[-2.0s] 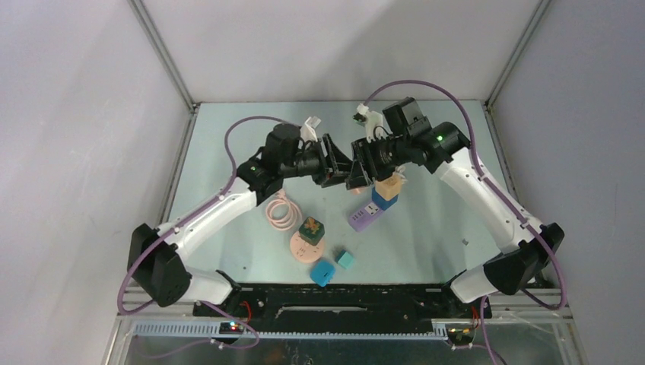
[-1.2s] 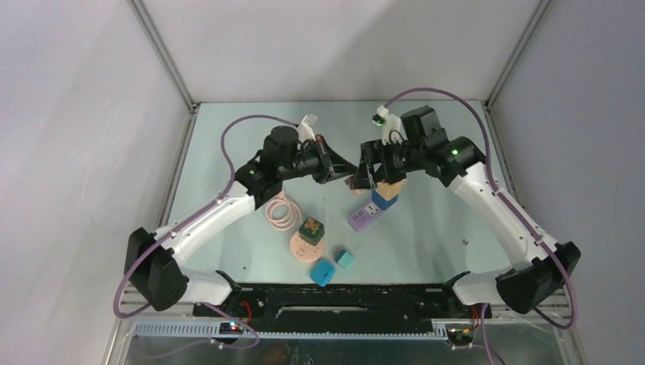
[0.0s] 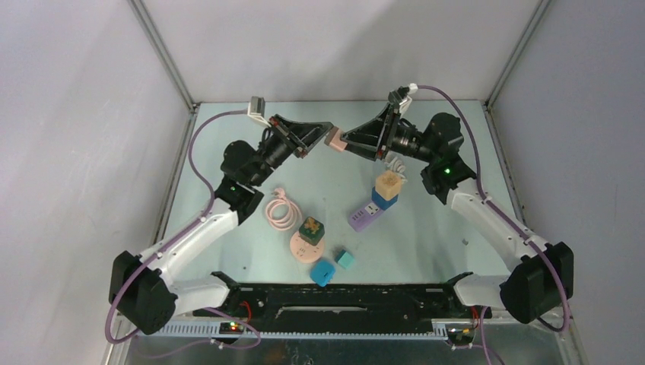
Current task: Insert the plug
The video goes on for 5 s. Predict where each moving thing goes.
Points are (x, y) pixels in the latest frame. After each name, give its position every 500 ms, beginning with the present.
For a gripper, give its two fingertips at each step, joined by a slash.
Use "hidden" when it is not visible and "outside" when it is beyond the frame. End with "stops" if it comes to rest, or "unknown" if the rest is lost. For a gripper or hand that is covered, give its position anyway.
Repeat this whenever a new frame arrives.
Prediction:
small pink plug: (336, 140) (336, 142) (384, 156) (417, 198) (418, 218) (415, 215) (414, 215) (409, 219) (407, 218) stops
purple power strip: (374, 209) (374, 209) (374, 209) (375, 211) (384, 214) (391, 216) stops
robot's left gripper: (332, 124)/(332, 124) (331, 124)/(332, 123) (329, 163)/(341, 153) (343, 216)/(360, 207) (371, 232)/(385, 224) (384, 228)/(395, 219) (374, 212)/(386, 205) (374, 214)/(386, 208) (374, 218)/(385, 212) (375, 219)/(385, 213) (369, 206)/(382, 204)
robot's right gripper: (340, 136)/(340, 143) (336, 138)/(336, 140) (380, 148)/(382, 151) (431, 196)/(436, 199) (413, 217)/(418, 221) (410, 207)/(415, 210) (411, 215)/(417, 217) (405, 218)/(410, 220) (402, 216)/(407, 218) (401, 217)/(406, 219) (403, 212)/(409, 214)

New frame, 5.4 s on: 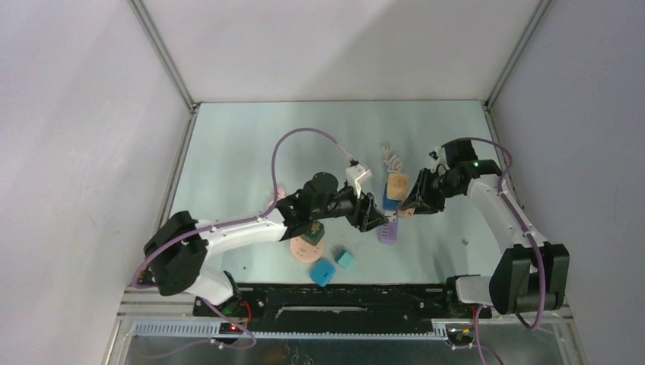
small pink plug: (405, 212) (403, 215) (401, 218) (401, 217) (401, 219) (398, 223) (395, 226) (394, 222) (398, 220) (411, 219) (423, 219)
robot's left gripper: (377, 206)/(388, 219) (385, 206)/(392, 224) (384, 211)/(387, 234) (386, 205)/(392, 230) (385, 209)/(389, 233) (386, 216)/(385, 243) (394, 220)/(395, 232) (391, 213)/(393, 226) (392, 210)/(395, 223) (383, 191)/(397, 218) (370, 206)/(380, 207)
robot's right gripper: (403, 209)/(408, 212) (399, 210)/(404, 213) (399, 216)/(404, 219) (397, 211)/(402, 214) (397, 219)/(402, 221) (390, 226)/(394, 227) (388, 224)/(392, 225) (387, 218)/(404, 222) (386, 214)/(396, 217) (391, 213)/(396, 214) (425, 214)/(431, 216)

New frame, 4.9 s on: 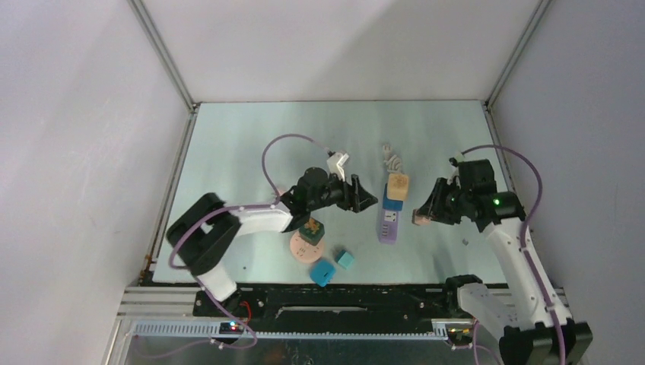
small pink plug: (421, 218) (423, 218) (421, 212) (441, 197) (436, 199) (423, 205) (420, 210) (417, 212) (411, 214) stops
robot's left gripper: (364, 194)/(377, 199) (397, 213)/(402, 212) (397, 223)/(403, 224) (377, 217)/(386, 219) (389, 231)/(398, 233) (378, 226)/(389, 228) (362, 203)/(373, 210) (355, 203)/(367, 210) (353, 204)/(365, 210) (354, 207)/(366, 212) (360, 199)/(372, 204)
robot's right gripper: (420, 214)/(426, 216) (423, 216)/(429, 218) (421, 210)/(427, 213) (444, 192)/(450, 195) (431, 205)/(436, 207) (422, 202)/(427, 204) (418, 210)/(424, 210) (414, 207)/(420, 207) (409, 211)/(415, 212) stops

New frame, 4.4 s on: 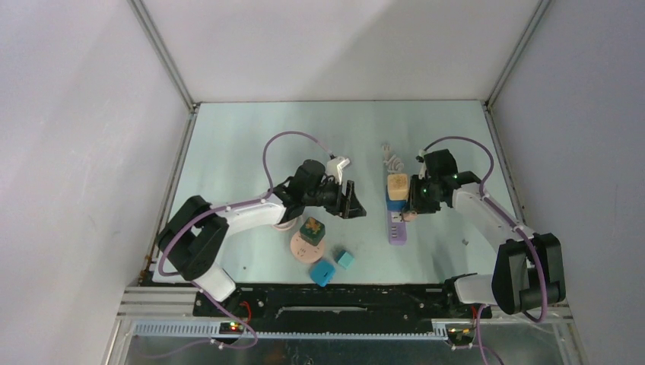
robot's left gripper: (353, 207)/(365, 212) (359, 201)/(371, 206) (361, 199)/(373, 204) (362, 201)/(373, 206) (362, 202)/(374, 207) (363, 202)/(375, 206) (363, 202)/(375, 206) (366, 199)/(378, 203) stops
robot's right gripper: (407, 211)/(413, 212) (407, 212)/(413, 212) (406, 214)/(412, 215) (406, 213)/(412, 213) (406, 213)/(412, 213) (407, 212)/(413, 213) (406, 213)/(412, 213) (402, 215)/(417, 217) (401, 218)/(426, 222) (411, 208)/(427, 213) (408, 206)/(416, 210)

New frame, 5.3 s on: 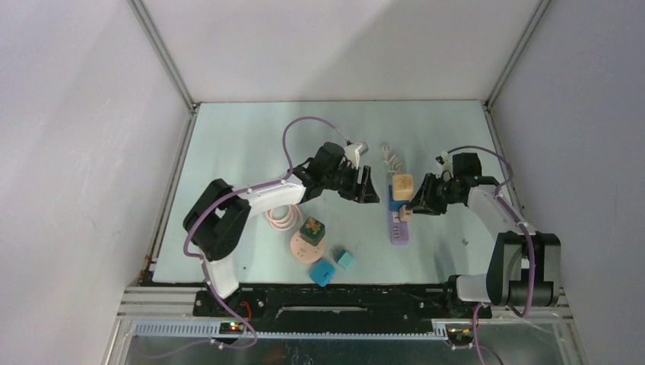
small teal plug: (345, 259) (345, 259) (345, 259) (345, 259) (345, 259) hidden hidden hidden (352, 202) (352, 202) (369, 196)
robot's left gripper: (366, 195)/(379, 200) (365, 195)/(378, 199) (351, 170)/(367, 180) (333, 235)/(338, 261) (348, 245)/(344, 268) (350, 253)/(342, 272) (358, 243)/(355, 255) (354, 193)/(357, 206) (352, 192)/(355, 205) (350, 189)/(355, 205) (296, 171)/(320, 184)
robot's right gripper: (408, 208)/(413, 210) (406, 209)/(408, 210) (407, 207)/(423, 212) (404, 215)/(428, 220) (410, 216)/(433, 223) (411, 214)/(433, 222) (410, 215)/(433, 223) (375, 206)/(393, 208) (351, 195)/(361, 197) (349, 195)/(351, 195) (371, 189)/(375, 190)

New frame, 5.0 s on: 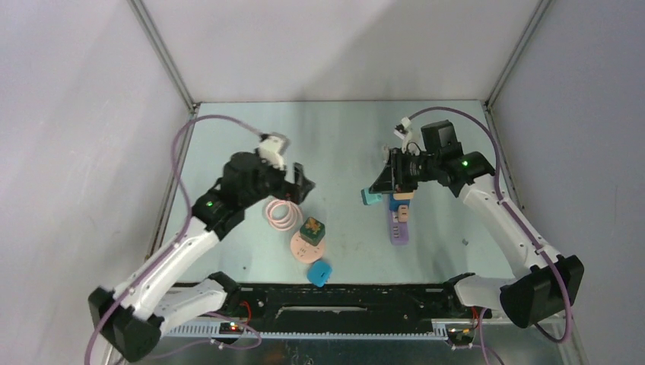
small teal plug: (371, 196) (370, 200) (369, 200) (367, 202) (364, 204) (360, 207) (355, 210) stops
round pink power socket: (306, 247) (313, 242) (323, 236) (330, 230) (334, 224) stops
dark green cube adapter: (311, 231) (317, 226) (324, 219) (329, 213) (332, 207) stops
robot's left gripper: (288, 173)/(313, 184) (283, 255)/(297, 241) (303, 254)/(310, 235) (344, 223)/(349, 208) (322, 198)/(340, 195) (255, 197)/(284, 197) (253, 192)/(282, 191) (253, 192)/(283, 191) (256, 194)/(284, 194) (278, 195)/(304, 194) (282, 194)/(307, 193)
robot's right gripper: (372, 191)/(376, 191) (370, 194)/(374, 194) (369, 194)/(373, 195) (370, 197)/(375, 197) (368, 197)/(373, 197) (355, 201)/(360, 203) (351, 207)/(356, 208) stops

